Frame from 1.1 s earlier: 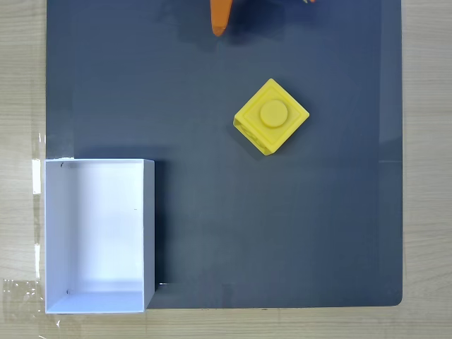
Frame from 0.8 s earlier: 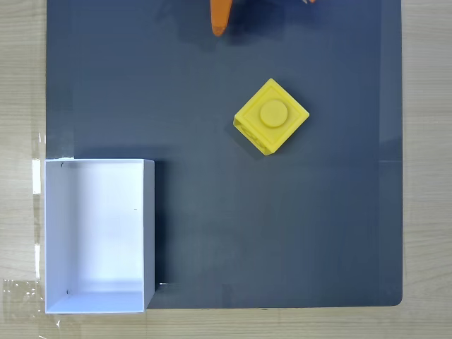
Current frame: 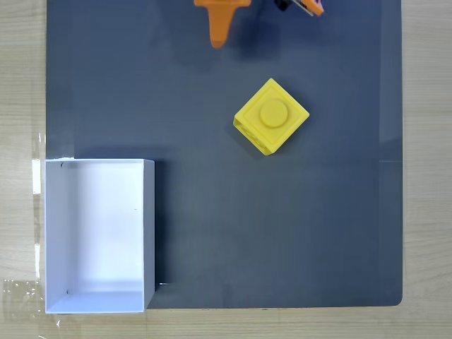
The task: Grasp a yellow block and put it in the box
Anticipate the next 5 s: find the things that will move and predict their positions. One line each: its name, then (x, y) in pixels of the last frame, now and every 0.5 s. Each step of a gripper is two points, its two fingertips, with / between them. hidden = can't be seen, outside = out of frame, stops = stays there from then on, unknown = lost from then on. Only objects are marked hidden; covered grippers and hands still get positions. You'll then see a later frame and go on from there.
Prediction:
yellow block: (270, 118) (270, 118) (270, 118) (270, 118) (271, 126) (263, 170) (197, 206) (130, 242) (105, 248) (108, 239) (109, 248)
gripper: (217, 44)/(217, 45) (257, 66)/(258, 67) (259, 85)/(306, 132) (252, 88)/(298, 133) (253, 99)/(277, 123) (273, 174)/(298, 205) (121, 266)/(113, 311) (112, 243)/(102, 280) (108, 226)/(98, 259) (120, 213)/(108, 274) (101, 221)/(78, 302)

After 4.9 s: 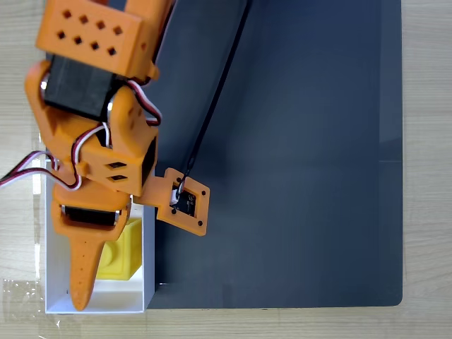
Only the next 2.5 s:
gripper: (109, 218)/(93, 292) (119, 140)/(108, 159) (226, 39)/(227, 40) (229, 36)/(230, 37) stops

